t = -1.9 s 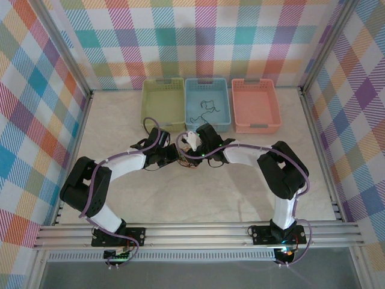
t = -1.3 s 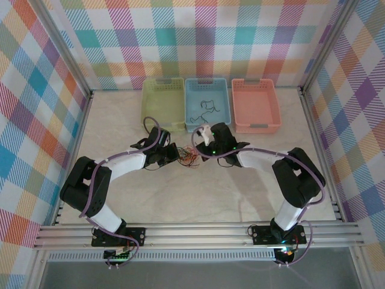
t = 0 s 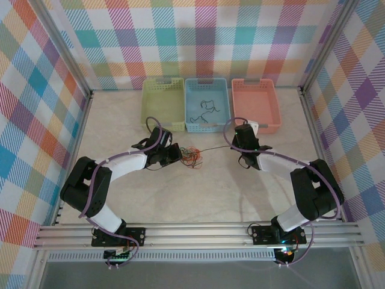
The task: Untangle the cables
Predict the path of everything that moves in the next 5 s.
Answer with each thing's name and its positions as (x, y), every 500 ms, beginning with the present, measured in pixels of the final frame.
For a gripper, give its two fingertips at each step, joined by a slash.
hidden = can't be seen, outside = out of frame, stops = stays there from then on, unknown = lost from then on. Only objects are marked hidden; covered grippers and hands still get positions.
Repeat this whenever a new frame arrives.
orange cable: (192, 157) (193, 157) (195, 157) (196, 157) (195, 157) (195, 157) (193, 157) (181, 157) (173, 156) stops
green cable: (185, 155) (187, 156) (189, 157) (190, 157) (189, 157) (188, 156) (185, 155) (174, 152) (166, 151) (162, 152) (165, 154)
black cable: (189, 158) (191, 158) (192, 158) (194, 158) (193, 158) (192, 158) (190, 157) (179, 156) (171, 155) (167, 155) (170, 156)
robot's left gripper: (180, 156)/(180, 156) (182, 154)/(182, 154) (179, 157)/(183, 155) (176, 158)/(186, 153) (180, 154)/(185, 152) (183, 156)/(184, 155) (180, 155)/(180, 155) (166, 153)/(166, 153) (159, 151)/(159, 151) (154, 153)/(155, 153) (159, 156)/(159, 156)
robot's right gripper: (242, 138)/(243, 139) (246, 140)/(247, 141) (244, 142)/(245, 142) (241, 142)/(241, 142) (238, 142)/(238, 142) (237, 142)/(238, 143) (244, 139)/(245, 139) (259, 141)/(259, 141) (264, 141)/(265, 141) (267, 142)/(267, 142) (261, 140)/(262, 140)

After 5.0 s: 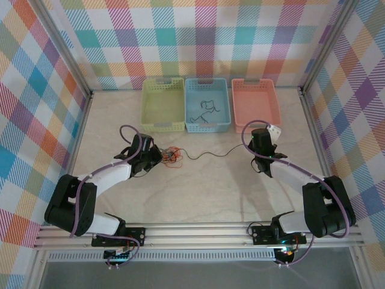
black cable: (202, 152) (196, 151) (195, 152) (195, 152) (192, 154) (190, 154) (189, 154) (189, 153) (192, 150) (215, 146) (226, 150)
orange cable: (172, 156) (174, 155) (174, 155) (174, 155) (174, 155) (174, 155) (174, 155) (174, 155) (175, 155) (179, 155) (183, 157)
black cable: (170, 156) (171, 155) (171, 155) (171, 155) (171, 155) (171, 155) (171, 155) (171, 155) (172, 155) (176, 154) (179, 155)
robot's right gripper: (261, 140)/(262, 140) (228, 134)/(237, 134) (196, 147)/(204, 143) (199, 141)/(209, 138) (198, 156)/(207, 153) (195, 157)/(204, 153) (190, 157)/(198, 152) (192, 163)/(195, 161) (204, 151)/(205, 151) (241, 140)/(241, 140) (259, 145)/(259, 145)

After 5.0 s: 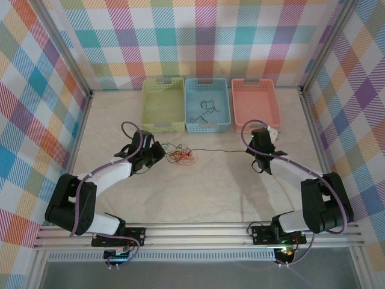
black cable: (226, 150) (240, 146) (250, 140) (244, 120) (231, 76) (217, 89) (203, 102) (198, 107) stops
orange cable: (183, 157) (178, 157) (174, 157) (174, 157) (175, 157) (177, 158) (179, 159) (182, 159) (185, 159) stops
green cable: (171, 152) (168, 152) (165, 153) (165, 153) (166, 154) (168, 154) (171, 154) (174, 153) (178, 151) stops
black cable: (179, 155) (174, 155) (170, 155) (170, 155) (171, 155) (173, 156) (175, 156) (178, 156) (181, 156) stops
robot's left gripper: (162, 152)/(162, 152) (157, 154)/(157, 154) (158, 154)/(158, 154) (159, 156)/(159, 155) (160, 155)/(160, 155) (160, 154)/(160, 154) (162, 154)/(162, 154) (168, 154)/(168, 154) (174, 151)/(174, 151) stops
robot's right gripper: (259, 145)/(259, 145) (269, 147)/(269, 148) (266, 144)/(266, 144) (248, 126)/(248, 126) (235, 81)/(236, 81) (206, 97)/(209, 99) (212, 109)/(219, 111) (223, 124)/(239, 125) (204, 140)/(212, 139) (191, 143)/(197, 142) (187, 150)/(193, 148)

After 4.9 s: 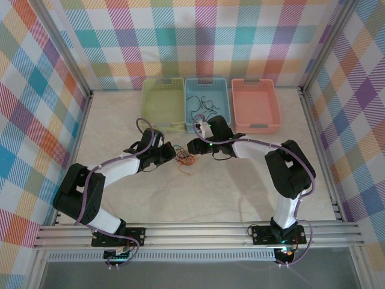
orange cable: (187, 160) (186, 161) (186, 161) (188, 159) (191, 155) (194, 152) (196, 151) (194, 154) (191, 157) stops
black cable: (183, 157) (183, 157) (183, 157) (184, 156) (187, 154) (189, 152) (190, 151) (189, 154) (185, 159) stops
robot's left gripper: (175, 153)/(175, 153) (175, 154)/(175, 154) (175, 154)/(175, 154) (175, 154)/(175, 154) (175, 153)/(175, 153) (173, 151)/(174, 151) (174, 150)/(175, 150) (175, 154)/(176, 153) (168, 150)/(177, 145) (171, 156)/(176, 153) (174, 154)/(176, 153)
robot's right gripper: (187, 149)/(193, 148) (184, 154)/(189, 152) (184, 157)/(189, 155) (189, 155)/(189, 154) (199, 146)/(199, 146) (211, 141)/(212, 141) (212, 141)/(212, 141) (208, 144)/(209, 144) (200, 147)/(200, 147) stops

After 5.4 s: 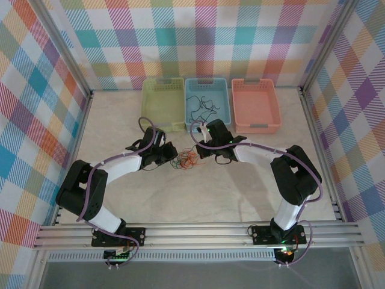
orange cable: (189, 158) (190, 158) (191, 158) (191, 158) (191, 158) (192, 157) (193, 157) (194, 157) (196, 155) (199, 154) (203, 152)
green cable: (180, 160) (181, 160) (182, 160) (182, 160) (183, 160) (185, 160) (186, 160) (186, 160) (189, 158) (193, 155) (196, 152)
black cable: (184, 161) (185, 160) (186, 160) (186, 160) (187, 160) (188, 160) (190, 160) (190, 160) (192, 159) (194, 157) (197, 156)
robot's left gripper: (175, 154)/(176, 153) (174, 155)/(178, 153) (175, 155)/(179, 153) (177, 155)/(180, 154) (178, 156)/(182, 154) (181, 155)/(184, 154) (182, 156)/(185, 155) (184, 156)/(185, 156) (183, 156)/(183, 156) (176, 153)/(176, 153) (162, 149)/(162, 149)
robot's right gripper: (198, 148)/(198, 148) (199, 147)/(200, 147) (200, 146)/(200, 146) (200, 146)/(200, 146) (200, 146)/(201, 146) (202, 146)/(202, 146) (203, 145)/(203, 145) (204, 145)/(204, 145) (205, 144)/(205, 144) (211, 143)/(211, 143) (224, 140)/(224, 140)

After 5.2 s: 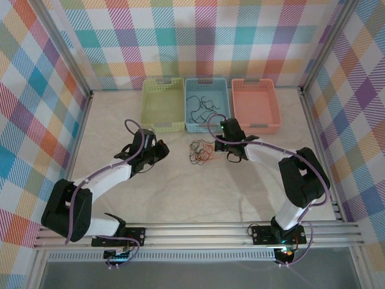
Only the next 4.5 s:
orange cable: (205, 151) (197, 155) (191, 159) (192, 159) (193, 158) (195, 157) (195, 157) (196, 155) stops
green cable: (198, 151) (191, 155) (185, 159) (186, 160) (188, 159) (189, 159) (188, 158) (185, 153) (182, 148) (182, 148)
black cable: (198, 155) (193, 160) (188, 163) (189, 163) (191, 162) (192, 162) (193, 162) (193, 160) stops
robot's left gripper: (166, 149)/(167, 149) (173, 152)/(180, 149) (178, 153)/(181, 151) (180, 155)/(184, 154) (180, 157)/(185, 155) (183, 158)/(185, 157) (183, 157)/(184, 157) (168, 151)/(168, 151) (161, 147)/(161, 147) (160, 147)/(160, 147)
robot's right gripper: (219, 142)/(220, 142) (201, 146)/(202, 146) (201, 146)/(201, 146) (201, 145)/(201, 145) (204, 144)/(204, 144) (204, 144)/(204, 144) (205, 144)/(206, 144) (211, 143)/(211, 143) (214, 141)/(214, 141) (215, 142)/(216, 142)

